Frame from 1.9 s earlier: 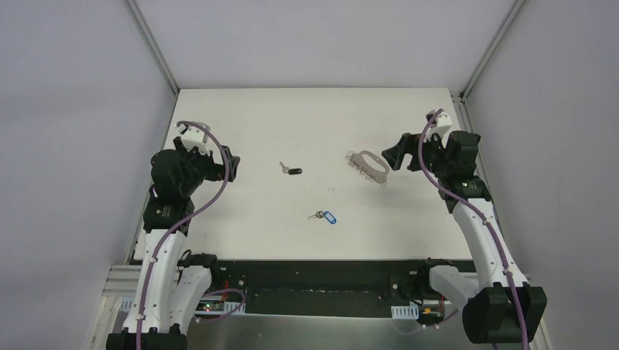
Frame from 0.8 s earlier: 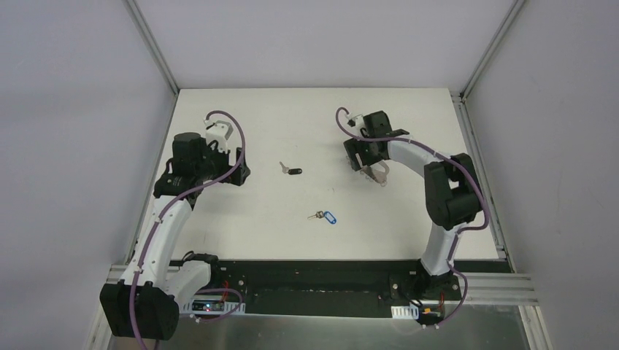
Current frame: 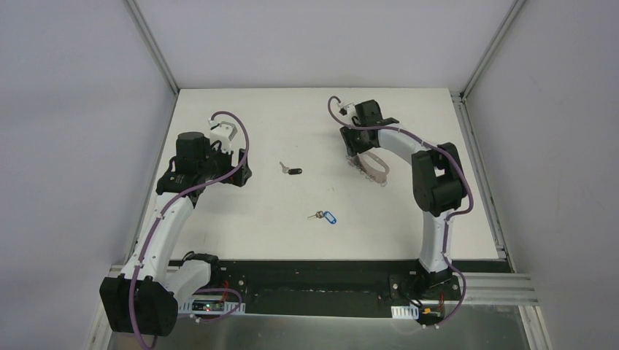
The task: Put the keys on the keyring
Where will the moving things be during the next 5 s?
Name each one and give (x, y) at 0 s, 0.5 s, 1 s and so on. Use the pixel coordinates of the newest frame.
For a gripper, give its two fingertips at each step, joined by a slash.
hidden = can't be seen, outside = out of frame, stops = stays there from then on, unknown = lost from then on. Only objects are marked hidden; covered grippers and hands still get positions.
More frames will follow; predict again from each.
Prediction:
metal keyring plate with small rings: (368, 166) (368, 166) (368, 167) (368, 167) (369, 167) (370, 167) (342, 161) (329, 169) (328, 178) stops
robot's left gripper: (226, 164)/(250, 172) (226, 164)/(250, 172) (226, 164)/(250, 173) (226, 164)/(250, 173) (226, 164)/(250, 173) (227, 164)/(250, 173) (248, 154)/(268, 168) (296, 140)/(306, 154) (316, 147)/(320, 155) (317, 152)/(321, 158) (322, 159)/(327, 160)
robot's right gripper: (349, 153)/(358, 149) (348, 154)/(355, 151) (343, 162)/(350, 158) (346, 158)/(351, 154) (347, 158)/(349, 156) (349, 157)/(349, 157) (343, 150)/(343, 150) (331, 159)/(331, 159) stops

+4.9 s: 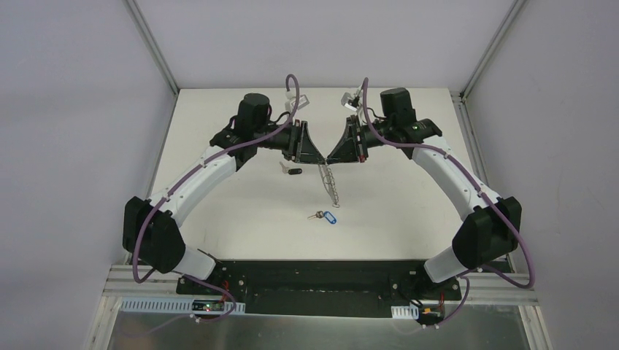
robot's right gripper: (327, 161)/(327, 161) (329, 160)/(329, 160) (331, 161)/(331, 161) (331, 161)/(331, 161) (332, 160)/(332, 160) (334, 158)/(334, 158) (335, 160)/(335, 160) (336, 162)/(337, 162) (337, 165)/(338, 162) (336, 158)/(337, 152) (332, 158)/(332, 153)

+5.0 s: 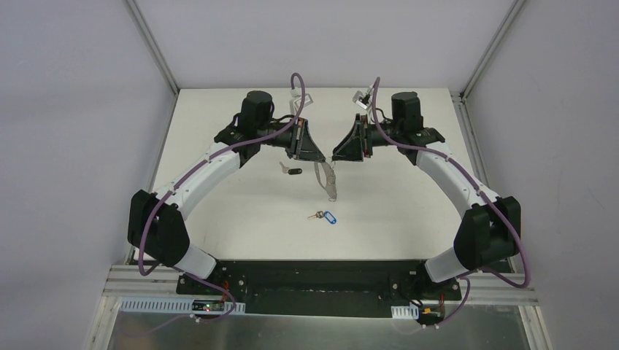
robot's left gripper: (326, 157)/(326, 157) (327, 160)/(327, 160) (326, 161)/(327, 161) (325, 161)/(326, 161) (325, 154)/(328, 156) (327, 156)/(330, 158) (330, 153)/(331, 154) (331, 153)/(331, 153) (328, 160)/(329, 161) (328, 171)/(328, 171) (330, 171)/(331, 172)
robot's right gripper: (332, 157)/(333, 153) (328, 160)/(328, 158) (329, 162)/(329, 161) (328, 162)/(328, 162) (329, 162)/(329, 162) (333, 156)/(333, 156) (334, 152)/(334, 152) (334, 152)/(334, 152) (336, 159)/(337, 154) (334, 165)/(333, 160) (330, 169)/(330, 166)

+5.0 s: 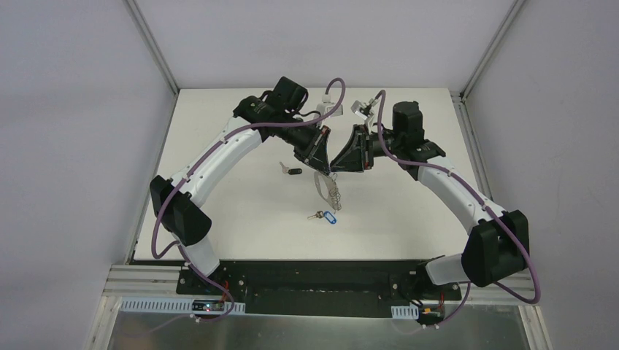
metal keyring plate with small rings: (328, 189) (326, 188) (328, 191) (328, 192) (329, 193) (330, 191) (328, 182) (330, 172) (333, 164) (334, 164) (336, 171)
robot's left gripper: (330, 171)/(331, 172) (330, 172)/(331, 173) (330, 172)/(330, 172) (330, 171)/(331, 172) (330, 172)/(331, 172) (330, 170)/(331, 171) (326, 150)/(329, 152) (330, 146)/(332, 147) (331, 144)/(332, 144) stops
robot's right gripper: (330, 169)/(330, 166) (330, 172)/(330, 171) (330, 172)/(330, 172) (330, 172)/(330, 171) (330, 173)/(330, 172) (330, 172)/(330, 172) (330, 156)/(330, 156) (334, 146)/(334, 146) stops

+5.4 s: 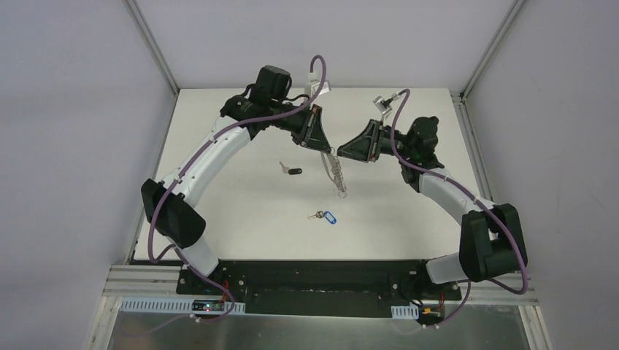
metal keyring plate with small rings: (334, 172) (325, 179) (326, 185) (328, 191) (327, 187) (326, 175) (328, 174) (325, 181) (320, 193) (320, 196) (322, 187)
robot's left gripper: (332, 149)/(332, 149) (326, 168)/(327, 168) (329, 169)/(329, 169) (329, 170)/(329, 170) (328, 165)/(330, 166) (325, 153)/(328, 153) (331, 150)/(332, 150) (326, 154)/(327, 154) (320, 172)/(321, 173) stops
robot's right gripper: (337, 151)/(338, 149) (333, 164)/(331, 159) (328, 174)/(328, 171) (328, 173)/(328, 173) (328, 167)/(328, 167) (330, 154)/(330, 154) (331, 153)/(331, 153) (332, 157)/(332, 156) (331, 166)/(329, 161) (323, 175)/(322, 172) (322, 174)/(322, 174)

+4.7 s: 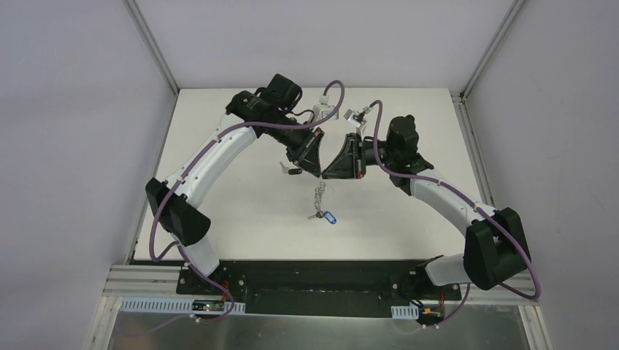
metal keyring plate with small rings: (319, 195) (324, 180) (323, 178) (327, 173) (328, 165) (328, 162) (327, 178) (324, 192) stops
robot's left gripper: (322, 173)/(322, 174) (319, 167)/(321, 169) (324, 151)/(326, 151) (327, 147)/(328, 147) (327, 147)/(329, 147) (329, 148)/(329, 148) (326, 157)/(326, 157) (322, 173)/(322, 174) (324, 175)/(324, 176) stops
robot's right gripper: (322, 176)/(321, 175) (325, 163)/(325, 163) (326, 153)/(326, 153) (328, 151)/(328, 151) (330, 149)/(330, 149) (330, 148)/(330, 148) (332, 157)/(332, 155) (332, 174)/(332, 166) (329, 181)/(329, 174) stops

